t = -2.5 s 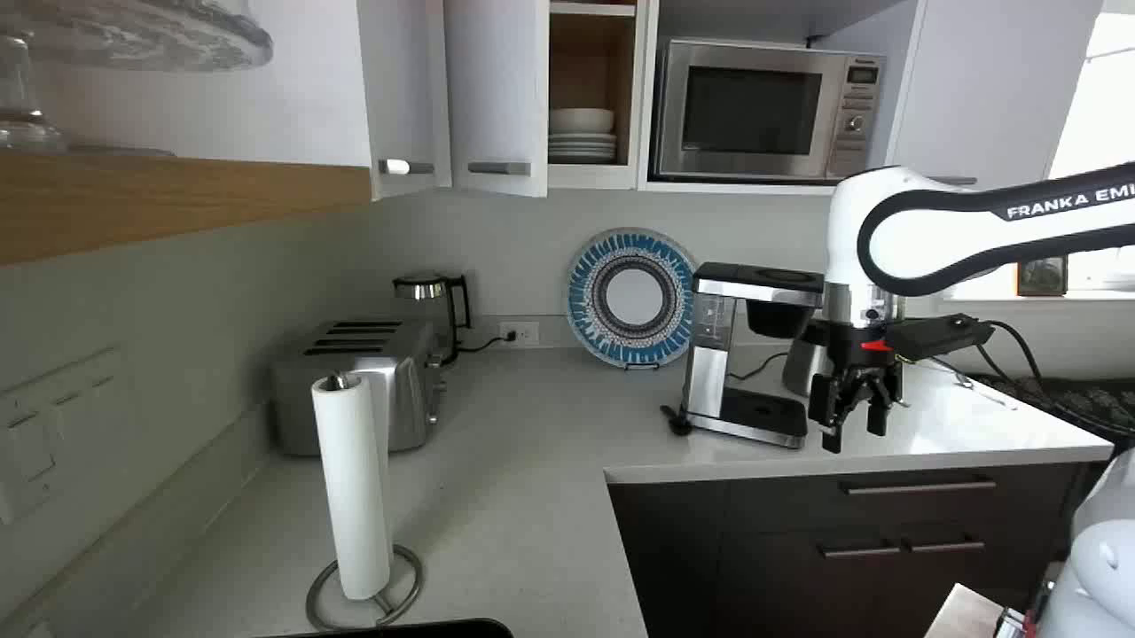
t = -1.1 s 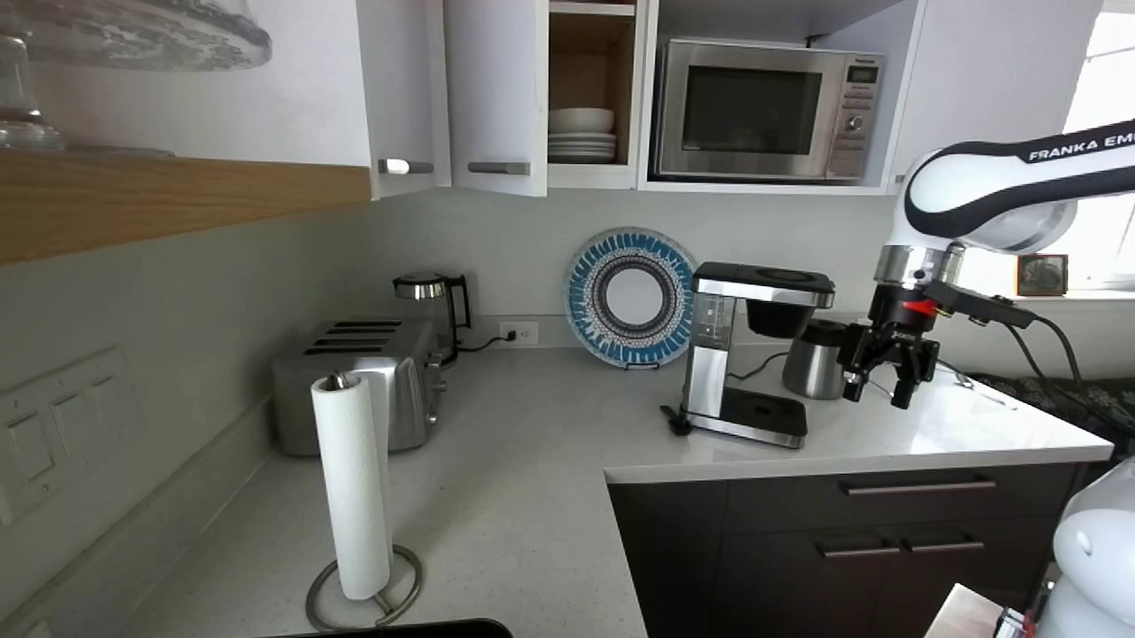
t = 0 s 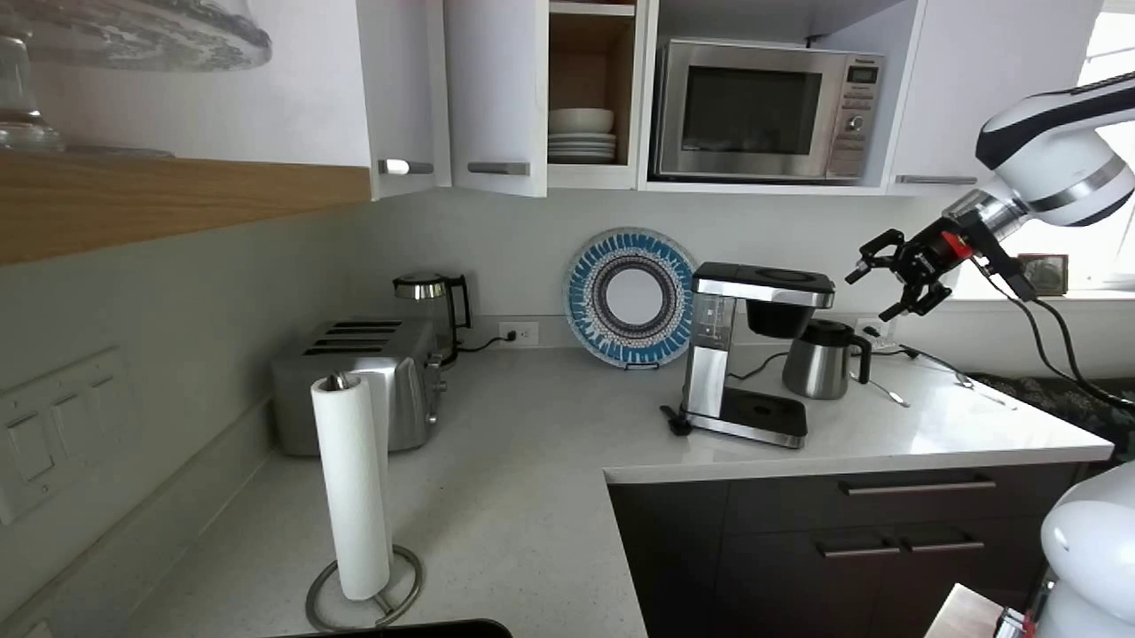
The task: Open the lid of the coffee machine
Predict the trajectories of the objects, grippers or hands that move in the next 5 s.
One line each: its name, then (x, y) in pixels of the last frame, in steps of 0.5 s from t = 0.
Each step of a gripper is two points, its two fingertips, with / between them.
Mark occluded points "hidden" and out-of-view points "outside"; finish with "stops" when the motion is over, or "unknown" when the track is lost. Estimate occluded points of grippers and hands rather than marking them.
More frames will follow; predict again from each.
gripper: (880, 321)/(848, 287) (879, 317)/(847, 283) (870, 300)/(842, 264) (850, 294)/(826, 257) (834, 294)/(812, 257) (835, 287)/(814, 249) (836, 279)/(817, 240) (842, 291)/(818, 254) (832, 290)/(809, 253) (832, 288)/(811, 250) (830, 268)/(812, 228)

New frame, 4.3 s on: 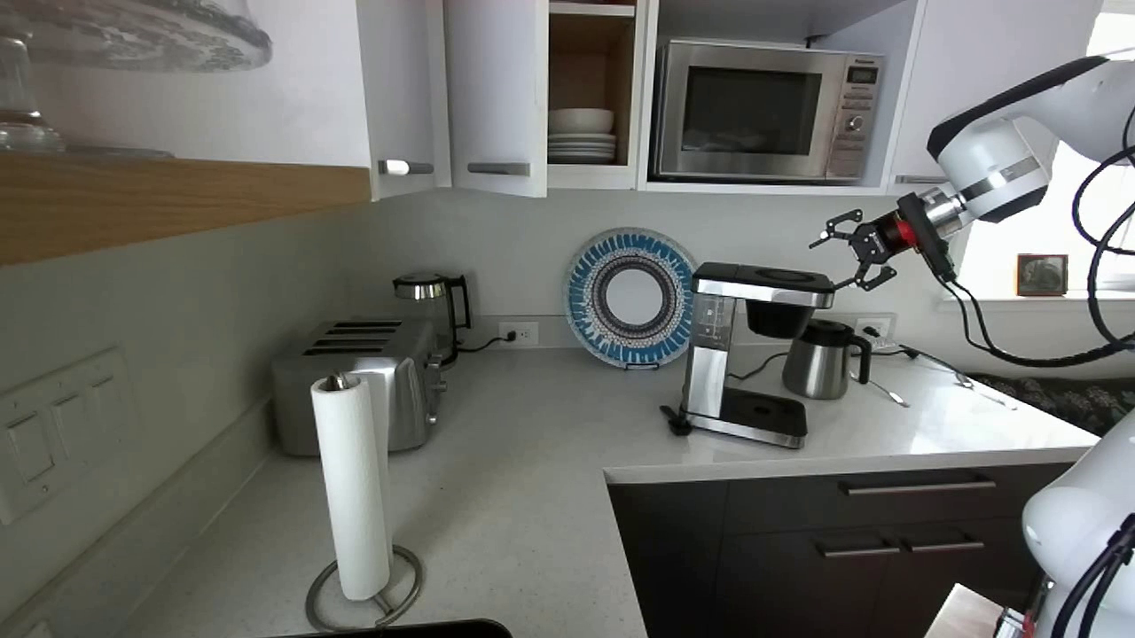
black coffee machine lid: (782, 276) (785, 271) (783, 261) (780, 249) (770, 238) (757, 232) (746, 231) (735, 231) stops
gripper: (832, 289)/(810, 252) (831, 279)/(811, 241) (826, 257)/(811, 216) (811, 233)/(800, 190) (789, 215)/(782, 170) (765, 206)/(759, 160) (751, 203)/(747, 157) (733, 206)/(729, 161) (731, 208)/(727, 164) (785, 218)/(767, 182) (873, 222)/(841, 200)

